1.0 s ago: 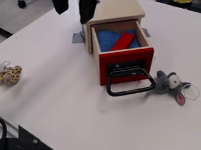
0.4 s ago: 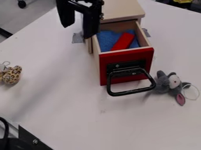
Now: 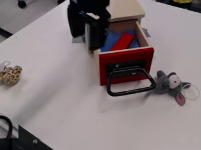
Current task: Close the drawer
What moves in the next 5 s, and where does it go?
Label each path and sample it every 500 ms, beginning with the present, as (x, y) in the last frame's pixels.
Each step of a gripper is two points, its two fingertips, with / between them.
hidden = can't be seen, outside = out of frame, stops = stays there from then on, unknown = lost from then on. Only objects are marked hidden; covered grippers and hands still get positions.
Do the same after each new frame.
red-front wooden drawer with black handle: (122, 56) (122, 56) (122, 56) (122, 56) (122, 56) (122, 56) (122, 56) (121, 50) (117, 42) (115, 38) (114, 38)
black robot gripper: (78, 36)/(95, 49) (99, 54)/(115, 71) (111, 75)/(126, 95) (131, 83)/(147, 104) (146, 83)/(163, 103) (145, 83)/(160, 100) (139, 80)/(153, 97) (136, 66)/(149, 81) (131, 52)/(143, 66) (128, 46)/(140, 59) (130, 38)/(143, 51)

